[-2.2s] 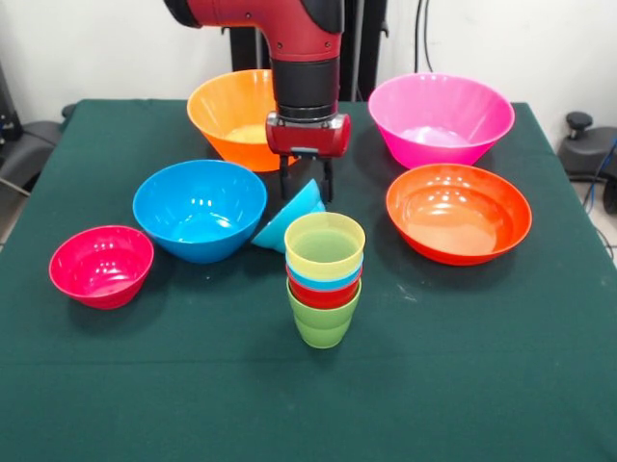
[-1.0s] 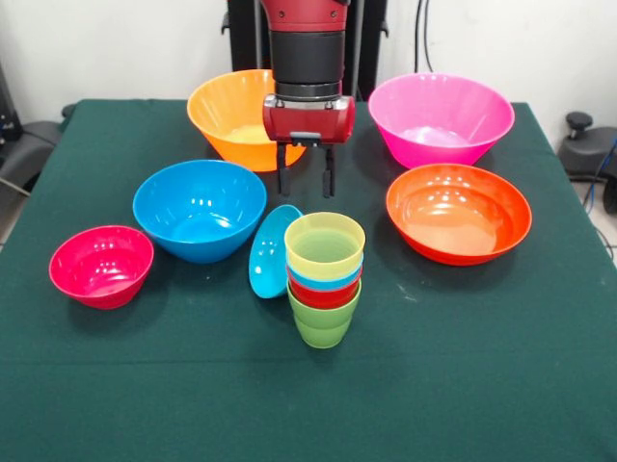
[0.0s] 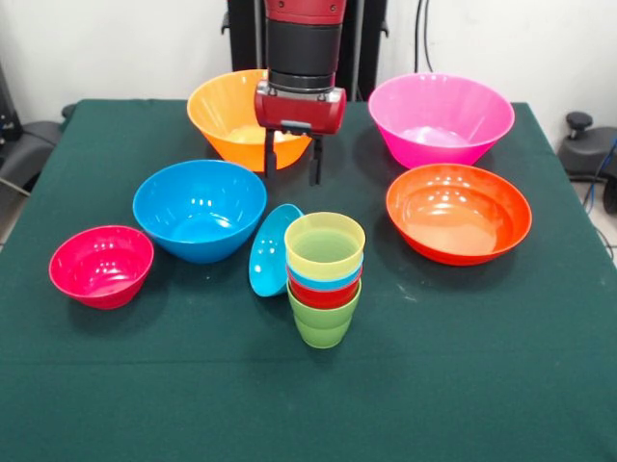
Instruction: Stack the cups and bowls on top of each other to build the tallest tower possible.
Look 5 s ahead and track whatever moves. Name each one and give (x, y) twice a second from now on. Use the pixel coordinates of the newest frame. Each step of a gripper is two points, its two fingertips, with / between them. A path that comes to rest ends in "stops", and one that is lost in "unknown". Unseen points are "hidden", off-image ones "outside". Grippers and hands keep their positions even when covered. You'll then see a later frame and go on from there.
small light blue bowl: (284, 250) (284, 250) (284, 250) (284, 250) (284, 250) (284, 250) (284, 249) (287, 243) (288, 243) (285, 240) (280, 235)
gripper: (318, 190)/(286, 187) (303, 176)/(271, 171) (295, 174)/(261, 169) (305, 188)/(268, 184) (328, 198)/(289, 196) (331, 199)/(292, 198) (333, 205)/(296, 204) (339, 217)/(304, 218) (338, 224)/(304, 225) (332, 228)/(314, 229) (323, 229)/(323, 229)

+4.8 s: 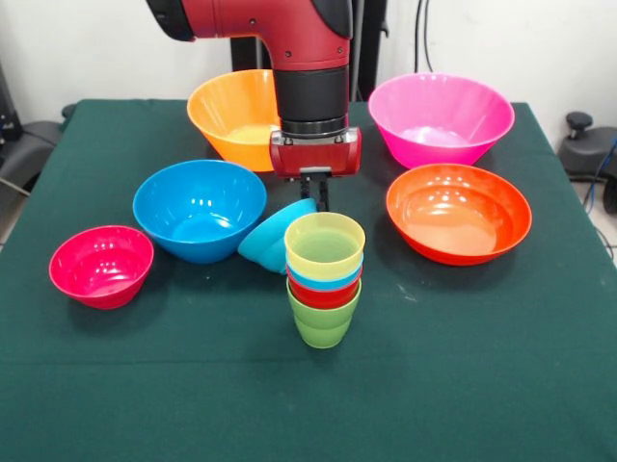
small light blue bowl: (281, 237) (278, 233) (264, 201) (260, 178) (278, 156) (292, 144) (283, 155) (283, 178) (298, 205) (298, 224) (270, 221)
large blue bowl: (200, 211) (200, 211) (176, 188) (168, 183) stops
gripper: (323, 229)/(323, 229) (319, 225)/(319, 225) (306, 198)/(306, 198) (303, 175)/(303, 175) (323, 150)/(323, 150) (343, 136)/(343, 136) (333, 153)/(333, 153) (334, 173)/(334, 173) (359, 204)/(359, 204) (362, 231)/(362, 231) (326, 222)/(326, 222)

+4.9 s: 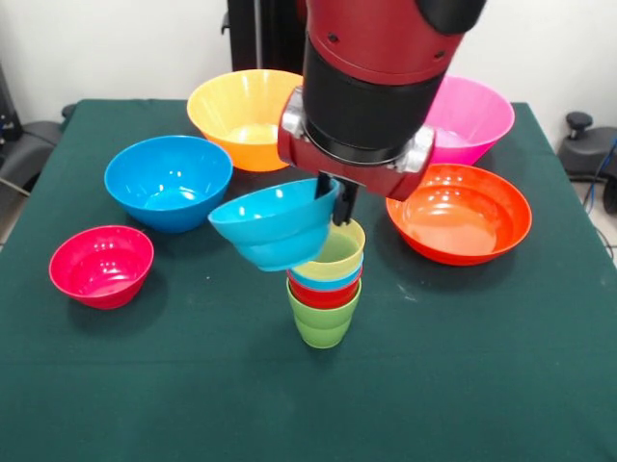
small light blue bowl: (276, 224) (248, 210) (248, 201) (271, 197) (301, 192) (317, 202) (311, 203) (308, 201) (318, 201) (333, 207) (337, 207)
yellow cup: (325, 252) (325, 252) (325, 252) (325, 252) (325, 252) (325, 252) (315, 241) (311, 238) (317, 238) (329, 243) (332, 243)
blue cup: (324, 271) (324, 271) (324, 271) (324, 271) (324, 271) (324, 271) (315, 262) (312, 259) (318, 259) (327, 263) (329, 263)
red cup: (324, 286) (324, 286) (324, 286) (324, 286) (324, 286) (324, 286) (316, 277) (313, 274) (318, 275) (325, 278) (327, 278)
gripper: (334, 225)/(334, 225) (306, 213)/(306, 213) (302, 205)/(302, 205) (330, 200)/(330, 200) (358, 195)/(358, 195) (374, 201)/(374, 201) (359, 222)/(359, 222) (352, 223)/(352, 223) (360, 227)/(360, 227) (377, 231)/(377, 231) (384, 231)/(384, 231)

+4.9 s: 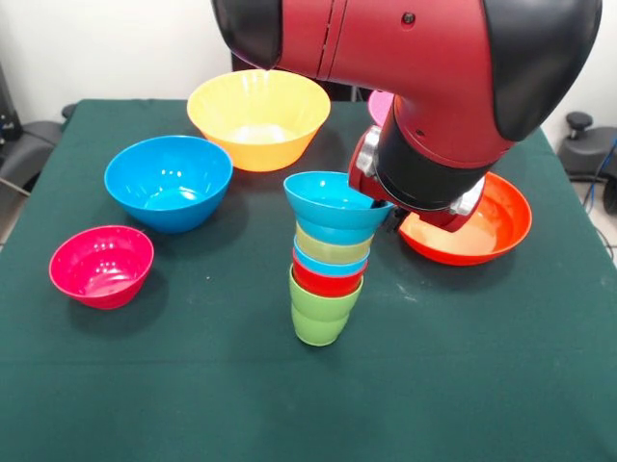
small light blue bowl: (337, 207) (335, 209) (331, 224) (327, 225) (325, 225) (325, 225) (320, 223) (324, 224) (326, 223) (325, 218) (320, 217)
yellow cup: (333, 243) (331, 244) (327, 256) (324, 257) (323, 257) (323, 257) (320, 255) (323, 258) (324, 259) (322, 255) (321, 253)
blue cup: (330, 263) (328, 265) (325, 274) (323, 275) (322, 275) (322, 275) (320, 275) (322, 277) (323, 277) (321, 274) (320, 272)
red cup: (328, 278) (326, 279) (324, 288) stops
gripper: (384, 231)/(384, 231) (381, 233)/(381, 233) (377, 252)/(377, 252) (372, 254)/(372, 254) (371, 254)/(371, 254) (371, 254)/(371, 254) (389, 278)/(349, 259) (387, 292)/(347, 273) (385, 295)/(345, 277) (375, 272)/(336, 253) (368, 236)/(330, 216)

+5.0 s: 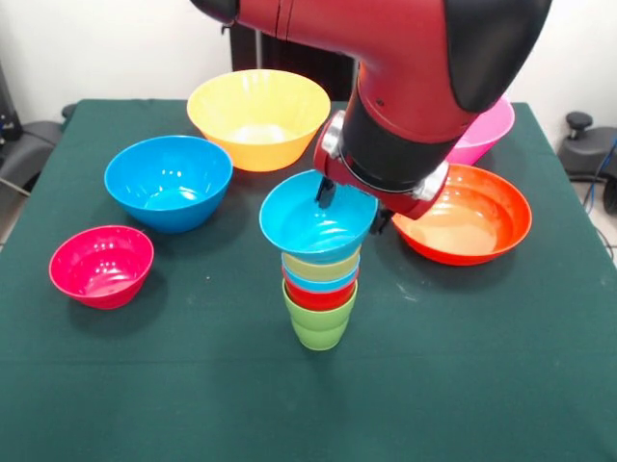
gripper: (369, 234)/(331, 214) (396, 242)/(356, 224) (404, 247)/(363, 229) (399, 243)/(359, 225) (389, 262)/(350, 244) (383, 266)/(344, 248) (381, 259)/(343, 241) (381, 259)/(343, 241) (381, 259)/(343, 241) (382, 260)/(344, 242) (385, 263)/(345, 245)

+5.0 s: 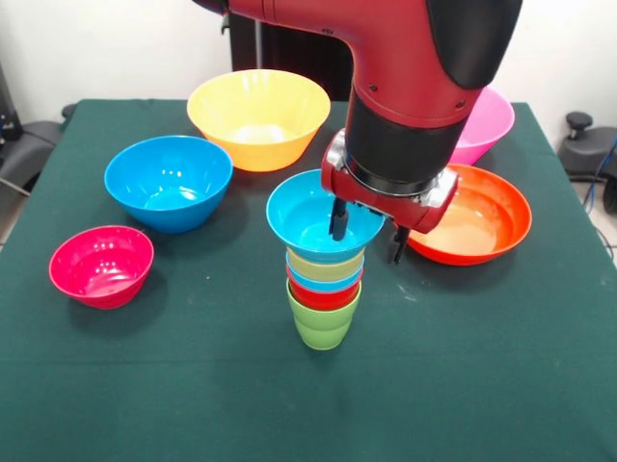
gripper: (386, 263)/(346, 246) (395, 254)/(352, 236) (395, 219)/(351, 199) (376, 183)/(328, 161) (320, 174)/(270, 150) (274, 154)/(225, 128) (256, 126)/(210, 100) (234, 112)/(192, 87) (226, 113)/(185, 87) (226, 106)/(185, 80) (228, 106)/(187, 81)

